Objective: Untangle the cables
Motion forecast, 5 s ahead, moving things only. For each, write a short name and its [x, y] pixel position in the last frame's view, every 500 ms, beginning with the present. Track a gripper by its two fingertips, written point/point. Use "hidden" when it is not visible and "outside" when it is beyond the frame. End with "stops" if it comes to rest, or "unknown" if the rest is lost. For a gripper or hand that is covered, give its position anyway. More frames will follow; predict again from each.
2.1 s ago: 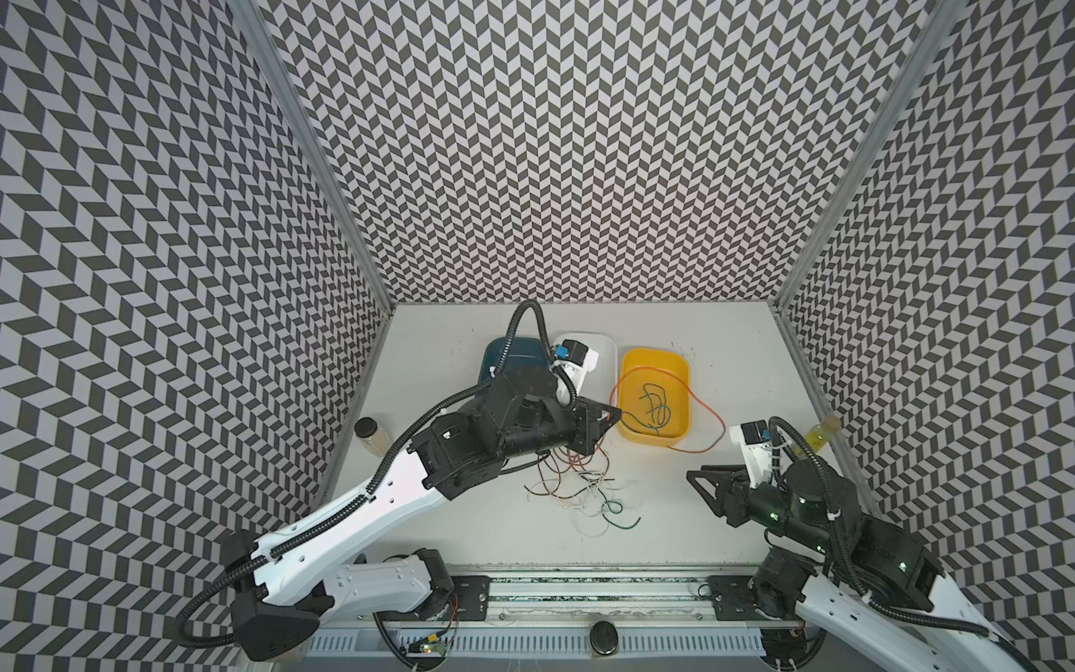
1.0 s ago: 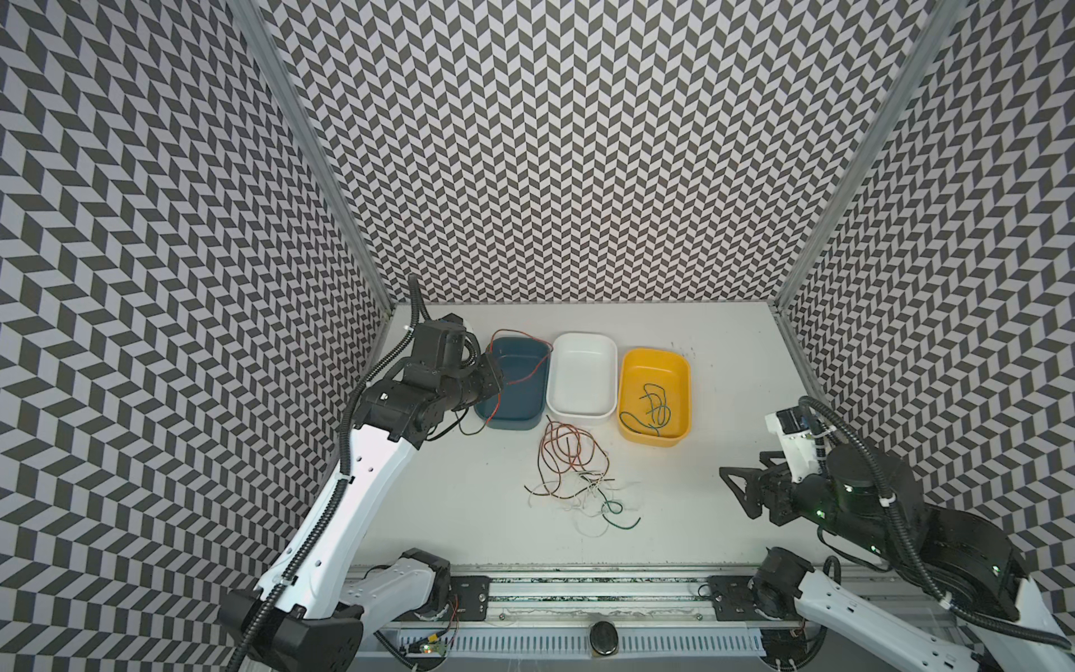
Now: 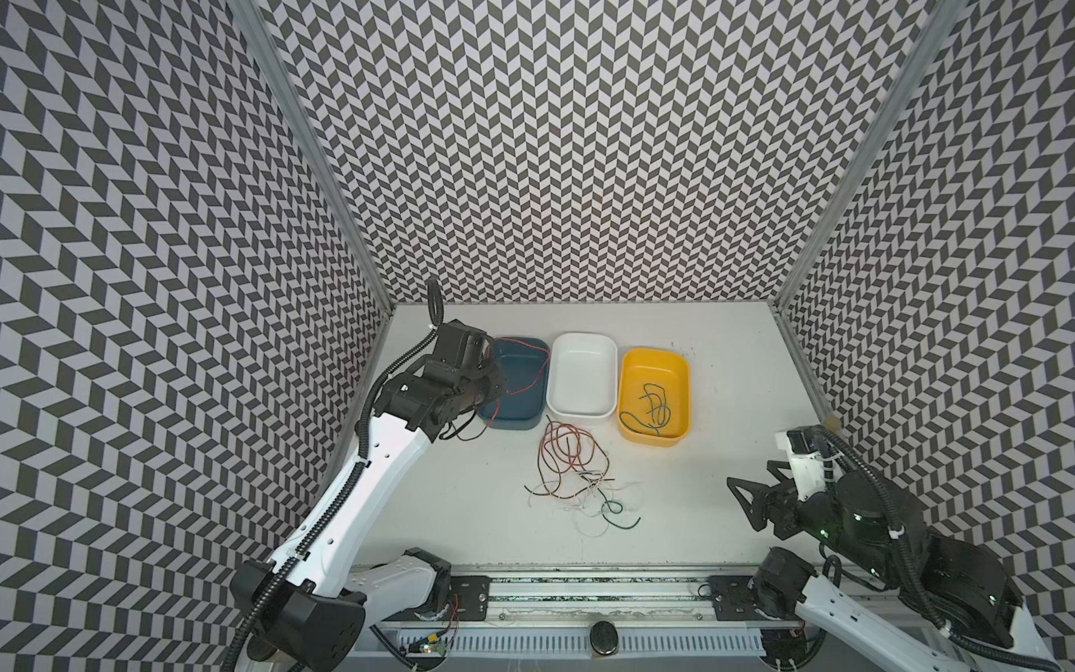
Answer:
red cable: [509, 378] [519, 383] [553, 375] [578, 376] stops
left gripper: [499, 381]/[497, 386] [516, 381]/[512, 386] [553, 375]/[549, 380] [579, 372]/[576, 377] [594, 364]/[591, 369] [606, 358]/[602, 363] [611, 350]/[608, 355] [607, 352]/[604, 358] [600, 370]/[597, 375] [601, 375]/[591, 384] [595, 350]/[591, 366]

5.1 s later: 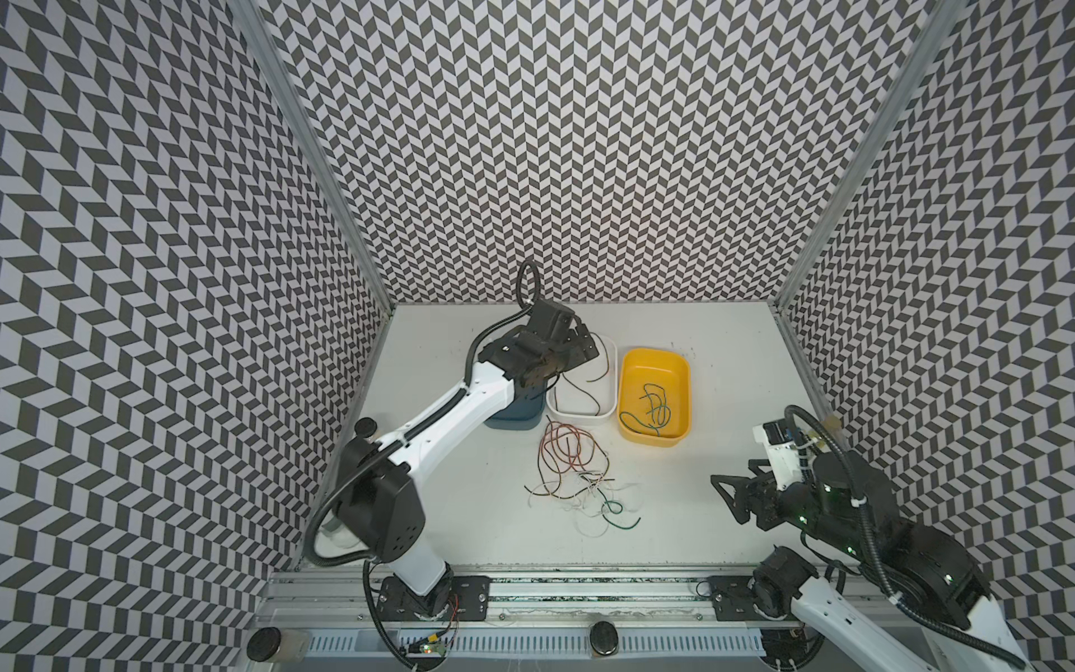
red cable: [563, 465] [563, 465] [563, 465] [561, 464] [564, 459] [554, 435] [569, 420] [583, 405] [593, 408] [594, 404] [602, 390]
green cable: [610, 504] [610, 504] [610, 504] [610, 504] [610, 504] [584, 492] stops
thin white cable: [600, 506] [600, 506] [600, 506] [600, 506] [600, 506] [581, 494] [581, 486] stops
left gripper: [593, 344]/[591, 361] [573, 397]/[567, 416] [559, 459]/[546, 475] [554, 459]/[551, 464] [554, 449]/[551, 454] [551, 410]/[549, 415] [575, 386]/[574, 391] [600, 363]/[600, 368] [614, 366]/[614, 371] [613, 361]/[613, 366] [620, 345]/[620, 350]
right gripper: [710, 477]/[749, 462] [689, 476]/[725, 460] [672, 477]/[707, 459] [679, 479]/[714, 459] [679, 480]/[712, 460] [675, 482]/[710, 460] [647, 471]/[679, 450] [619, 459]/[648, 440] [594, 436]/[615, 421] [603, 430]/[611, 424] [597, 439]/[619, 426]

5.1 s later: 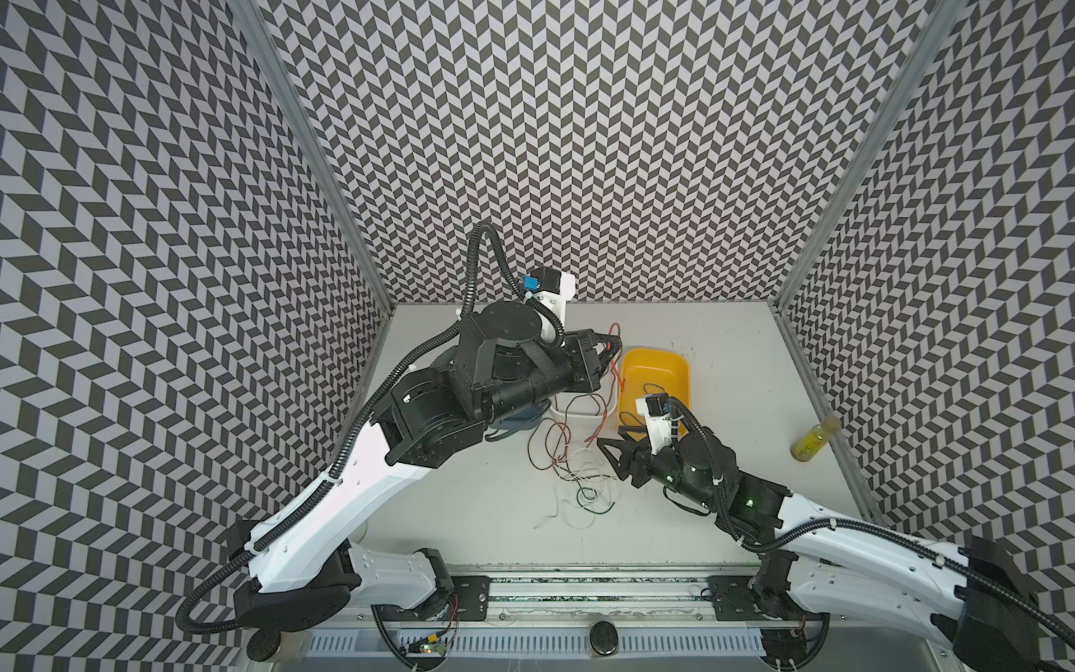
red cable: [603, 388] [615, 388] [627, 383] [587, 367] [586, 375] [585, 380] stops
left gripper: [621, 343]/[621, 348] [636, 342]/[636, 347] [630, 333]/[630, 338] [583, 309]/[583, 316] [594, 326]/[594, 333] [592, 339]/[592, 346] [592, 358]/[591, 364] [590, 376]/[586, 382] [597, 365]/[593, 383] [589, 348]/[587, 376] [522, 378]/[520, 414]
right gripper: [596, 440]/[620, 427] [596, 435]/[615, 429] [595, 438]/[613, 430] [657, 446]/[679, 438] [691, 435]/[726, 426] [701, 444]/[750, 427] [704, 453]/[752, 434] [698, 459]/[745, 438] [695, 461]/[740, 439] [682, 464]/[725, 442] [645, 469]/[677, 453]

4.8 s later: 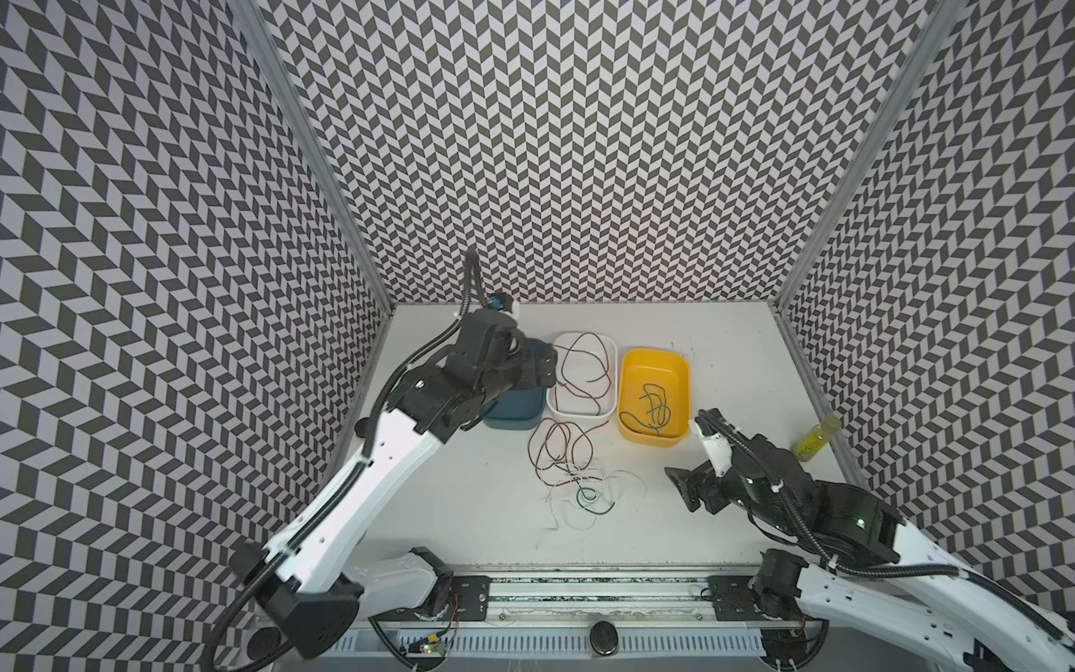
red cable: [563, 454] [563, 454] [563, 454] [563, 454] [564, 445] [568, 417] [581, 377] [580, 368] [580, 377] stops
left gripper: [554, 349]/[553, 381] [499, 406]/[500, 443] [480, 435]/[485, 474] stops
right gripper: [665, 469]/[702, 447] [616, 462]/[641, 451] [576, 449]/[593, 442] [582, 447]/[590, 443] [584, 436]/[588, 432] [597, 405]/[600, 402] [618, 362]/[622, 359] [604, 346]/[607, 343] [577, 353]/[581, 350] [568, 364]/[574, 360] [568, 368]/[577, 365]

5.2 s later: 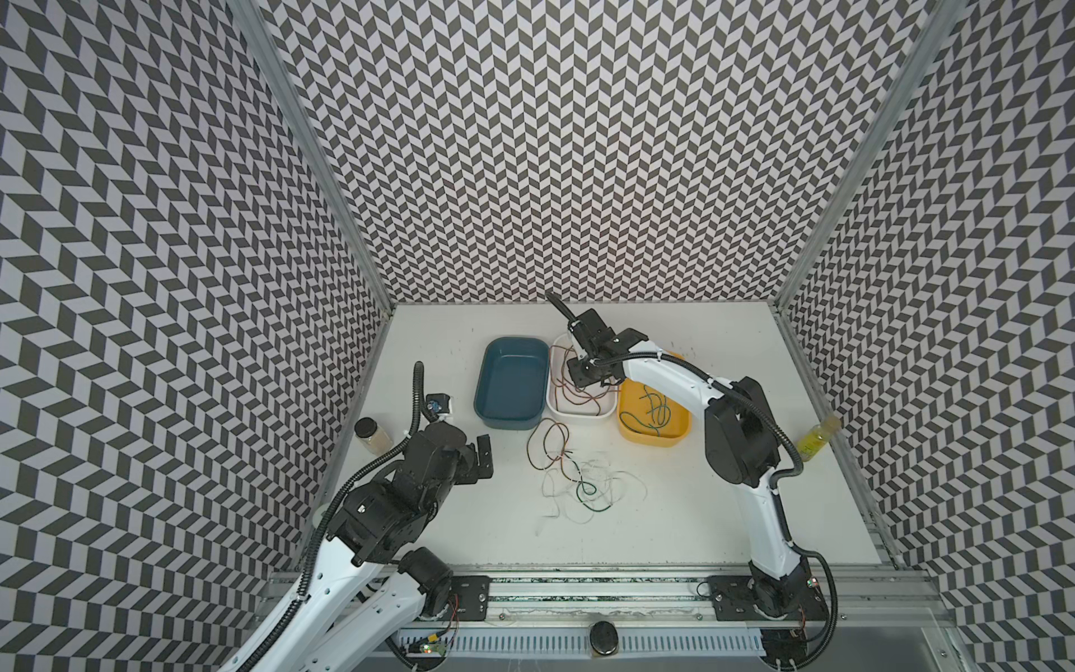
green cable: [586, 487] [586, 487] [586, 487] [586, 487] [586, 487] [586, 487] [586, 487] [588, 479] [594, 448] [598, 419] [613, 408]
right gripper: [568, 370]/[578, 366] [576, 360]/[593, 353] [575, 387]/[590, 380] [559, 439]/[573, 432] [558, 448]/[569, 442] [558, 452]/[565, 447] [559, 447]/[563, 444] [563, 439]/[566, 435] [577, 409]/[580, 405] [590, 381]/[593, 378] [614, 373]/[618, 369]

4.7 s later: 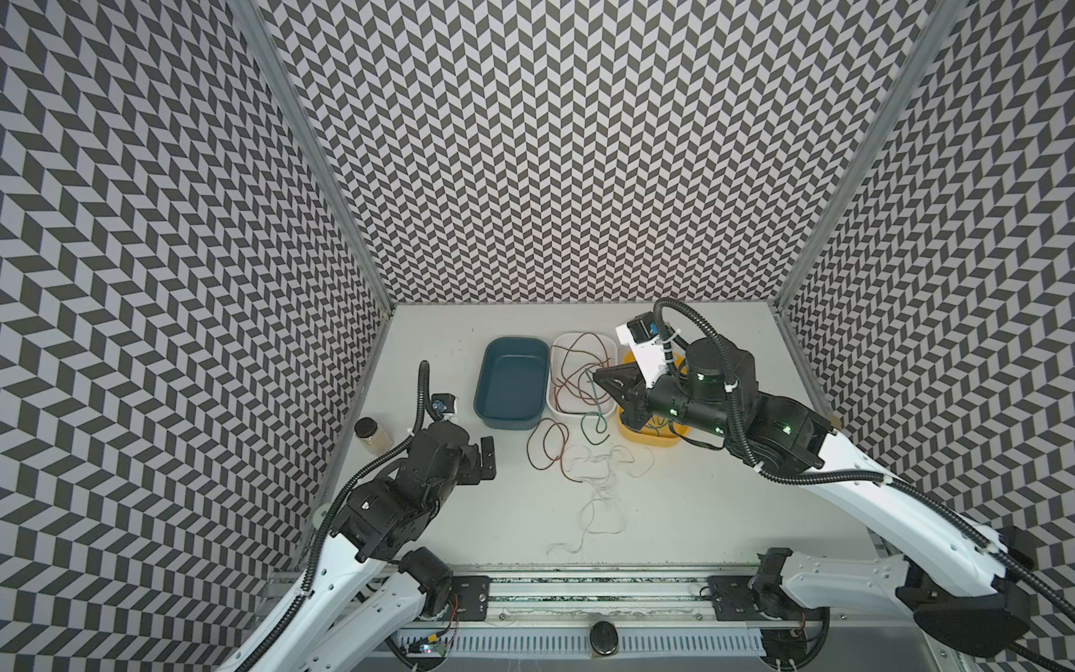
green cable: [595, 412] [622, 406] [650, 401] stops
right gripper: [593, 375]/[596, 371] [625, 372]/[628, 368] [657, 369]/[660, 365] [657, 366]/[660, 363] [652, 365]/[661, 357] [626, 408]/[641, 398] [600, 466]/[614, 457] [596, 484]/[609, 476] stops

